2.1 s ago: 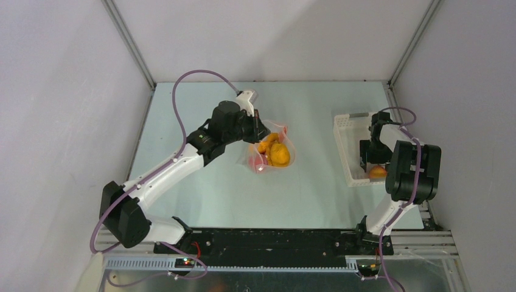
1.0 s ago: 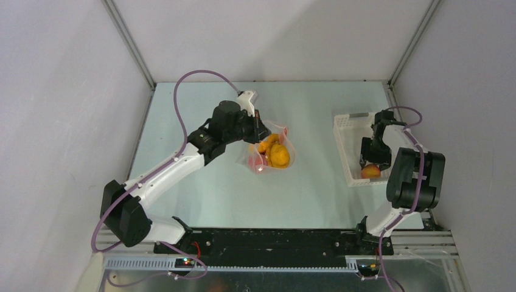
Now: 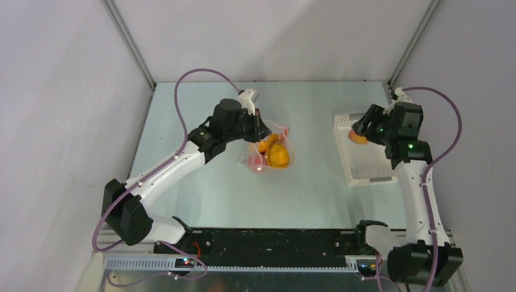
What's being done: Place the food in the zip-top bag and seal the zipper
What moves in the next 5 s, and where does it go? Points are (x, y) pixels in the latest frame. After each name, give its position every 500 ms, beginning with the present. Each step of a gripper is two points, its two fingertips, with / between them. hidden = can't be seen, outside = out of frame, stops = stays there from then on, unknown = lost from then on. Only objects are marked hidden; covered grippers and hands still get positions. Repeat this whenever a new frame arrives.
clear zip-top bag: (269, 148) (268, 150) (266, 153) (266, 154) (266, 155) (265, 156) (272, 154) (272, 152) (272, 156) (272, 161) (272, 167)
orange-red peach: (359, 136) (282, 139) (274, 148) (270, 152) (270, 151) (263, 156) (263, 161) (260, 162) (259, 164) (257, 167) (257, 171)
left gripper: (272, 131)/(270, 133) (269, 132)/(267, 134) (265, 136)/(263, 139) (265, 137)/(263, 139) (269, 133)/(267, 136) (272, 135)/(270, 137) (273, 133)/(272, 136) (274, 133)/(272, 136) (276, 138)/(274, 140) (278, 145)/(276, 146) (281, 150)/(278, 152)
right gripper: (353, 127)/(367, 140) (276, 133)/(290, 146) (268, 143)/(280, 154) (263, 147)/(275, 158) (264, 145)/(276, 157) (257, 150)/(264, 164) (255, 151)/(261, 165) (262, 145)/(272, 165) (278, 152)/(290, 170) (295, 159)/(309, 176) (297, 146)/(289, 170)

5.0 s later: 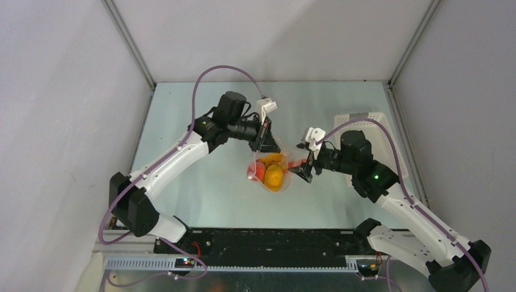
clear zip-top bag: (272, 167) (271, 173) (270, 174) (274, 172) (282, 165) (289, 164) (289, 160) (289, 159) (290, 158) (289, 157) (286, 161)
orange-red peach: (257, 171) (257, 173) (258, 176) (262, 176) (273, 177) (281, 177) (281, 175) (281, 174) (281, 173) (278, 172) (270, 175)
left gripper: (281, 150)/(278, 152) (281, 156)/(278, 158) (281, 156)/(278, 158) (276, 156)/(277, 162) (261, 152)/(270, 173) (258, 165)/(267, 186) (257, 171)/(265, 192) (271, 177)/(281, 194) (279, 175)/(286, 187) (276, 174)/(280, 180) (268, 172)/(270, 175)
right gripper: (298, 146)/(289, 169) (290, 158)/(289, 181) (286, 157)/(288, 171) (291, 159)/(292, 163) (301, 147)/(302, 151) (307, 143)/(308, 147) (305, 137)/(306, 141) (304, 136)/(305, 140) (304, 136)/(305, 140) (309, 135)/(309, 139) (316, 140)/(315, 145)

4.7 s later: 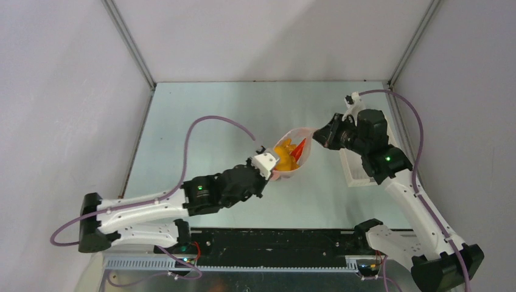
clear zip-top bag: (288, 156) (284, 167) (282, 172) (283, 172) (281, 174) (281, 176) (280, 177) (280, 178) (280, 179) (279, 183) (278, 183)
orange-red peach: (273, 171) (267, 179) (264, 182) (267, 182) (269, 185) (269, 188) (269, 185) (268, 181) (267, 177) (265, 182) (264, 182)
left gripper: (270, 173)/(272, 177) (266, 170)/(268, 173) (265, 167)/(266, 171) (267, 168)/(268, 171) (270, 171)/(271, 174) (272, 174)/(273, 177) (264, 171)/(270, 179) (254, 167)/(265, 181) (244, 162)/(261, 182) (255, 160)/(265, 178) (265, 164)/(268, 174)
right gripper: (314, 133)/(314, 137) (318, 147)/(316, 153) (315, 152)/(313, 171) (297, 152)/(299, 186) (280, 149)/(284, 183) (281, 153)/(284, 186) (282, 157)/(285, 182) (283, 161)/(285, 175) (284, 165)/(284, 168) (281, 167)/(282, 170) (281, 164)/(281, 170)

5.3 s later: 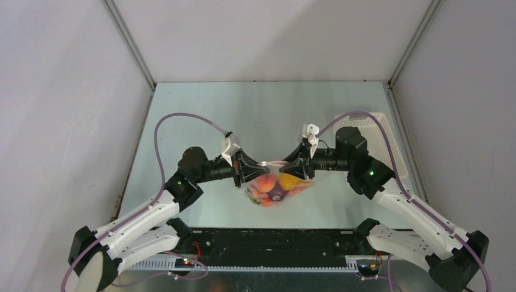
clear zip-top bag: (278, 182) (279, 183) (279, 183) (276, 183) (273, 184) (270, 186) (268, 186) (256, 186) (256, 182) (259, 173) (265, 173)
orange-red peach: (264, 182) (264, 183) (264, 183) (262, 182) (258, 183) (255, 183) (254, 183) (248, 183) (246, 178) (243, 172) (246, 170)
left gripper: (268, 168)/(268, 171) (269, 169)/(269, 172) (268, 168)/(268, 171) (264, 167)/(264, 170) (263, 167)/(263, 170) (263, 167)/(262, 170) (263, 167)/(262, 169) (258, 165)/(257, 168) (252, 159)/(252, 161) (245, 152)/(244, 155) (242, 154)/(241, 156)
right gripper: (281, 161)/(280, 170) (269, 160)/(270, 174) (259, 162)/(261, 173) (259, 165)/(260, 169) (261, 165)/(262, 169) (262, 165)/(263, 169) (261, 164)/(262, 168) (270, 163)/(268, 168) (283, 164)/(280, 168) (301, 162)/(299, 166) (313, 166)/(310, 168)

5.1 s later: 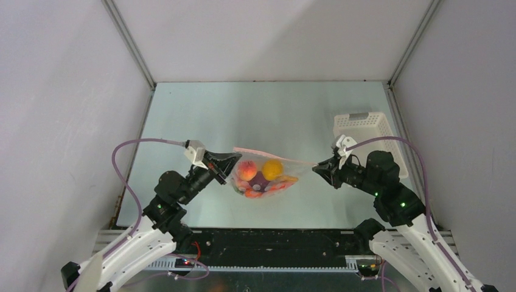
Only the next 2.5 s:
clear zip-top bag: (266, 173) (270, 181) (280, 162) (290, 158) stops
orange-red peach: (247, 170) (250, 175) (270, 147) (286, 140) stops
left gripper: (242, 154)/(241, 156) (243, 156)/(242, 159) (240, 128)/(240, 138) (240, 99)/(256, 117) (198, 113)/(219, 124) (185, 126)/(204, 136)
right gripper: (314, 166)/(312, 169) (318, 176)/(316, 180) (326, 148)/(328, 154) (321, 134)/(325, 147) (352, 139)/(349, 155) (368, 151)/(361, 166)

